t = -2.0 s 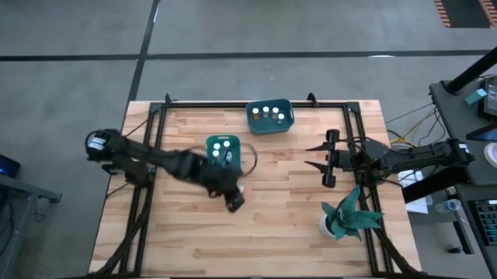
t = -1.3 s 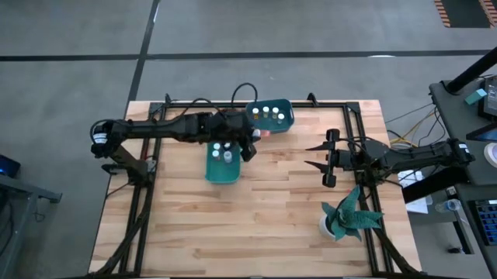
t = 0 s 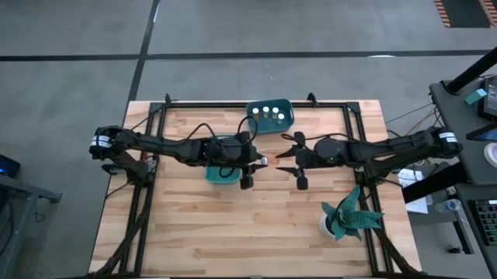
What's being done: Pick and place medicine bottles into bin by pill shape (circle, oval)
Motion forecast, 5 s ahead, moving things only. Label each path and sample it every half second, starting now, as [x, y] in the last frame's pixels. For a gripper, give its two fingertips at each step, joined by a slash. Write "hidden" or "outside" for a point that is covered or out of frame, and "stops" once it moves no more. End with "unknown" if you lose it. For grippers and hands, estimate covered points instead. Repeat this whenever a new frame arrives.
robot's left gripper: [266, 159]/[267, 164] [267, 159]/[268, 164] [268, 158]/[269, 165] [261, 158]/[261, 169] [264, 158]/[264, 169] [275, 158]/[276, 169] [278, 158]/[279, 167] [278, 159]/[279, 164] [278, 163]/[278, 167] [269, 169]/[269, 173] [269, 168]/[269, 172]
robot's right gripper: [276, 167]/[275, 158] [274, 166]/[274, 159] [275, 166]/[274, 160] [277, 168]/[277, 163] [277, 165]/[277, 159] [275, 165]/[275, 159] [276, 165]/[276, 159] [276, 165]/[276, 159] [277, 168]/[276, 156] [275, 169]/[275, 157] [267, 173]/[268, 162]

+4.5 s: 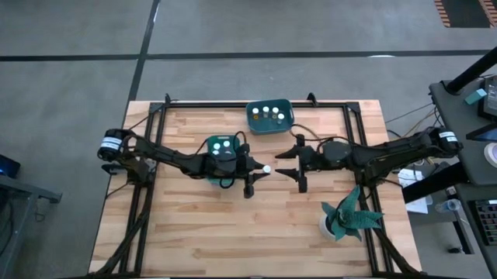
white-capped bottle of pink pills: [266, 170] [266, 169] [266, 169] [266, 169] [266, 169] [268, 158] [269, 144] [270, 132] [267, 125] [264, 119] [265, 119]
robot's left gripper: [269, 169]/[269, 173] [269, 168]/[269, 172] [268, 167]/[269, 171] [267, 168]/[268, 172] [268, 168]/[269, 172] [268, 167]/[269, 173] [251, 158]/[252, 168] [240, 153]/[241, 164] [236, 149]/[237, 160] stops
robot's right gripper: [275, 169]/[275, 157] [267, 173]/[268, 162] [263, 174]/[263, 165] [263, 173]/[263, 164] [264, 172]/[264, 165] [264, 171]/[264, 166] [264, 158]/[265, 153] [267, 130]/[269, 127] [258, 121]/[261, 118] [260, 116]/[263, 114] [261, 116]/[265, 114]

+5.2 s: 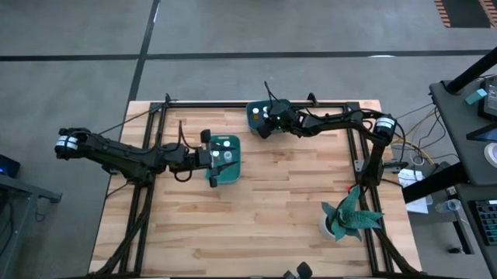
robot's left gripper: [236, 149]/[238, 160] [236, 149]/[238, 160] [236, 149]/[238, 160] [236, 150]/[238, 161] [236, 150]/[238, 161] [236, 160]/[236, 171] [233, 177]/[233, 188] [227, 177]/[227, 188] [213, 166]/[213, 177] [205, 162]/[206, 173] [198, 158]/[199, 169]
robot's right gripper: [262, 116]/[266, 113] [262, 115]/[266, 112] [261, 116]/[267, 112] [261, 117]/[267, 113] [261, 134]/[264, 127] [270, 164]/[271, 155] [277, 171]/[278, 161] [287, 168]/[287, 159] [295, 165]/[295, 156] [303, 164]/[304, 154] [312, 156]/[313, 146]

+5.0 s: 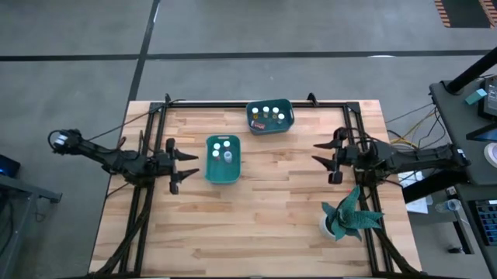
robot's right gripper: [312, 156]/[313, 146] [317, 152]/[319, 143] [322, 152]/[323, 143] [318, 155]/[319, 147] [314, 157]/[315, 149] stops

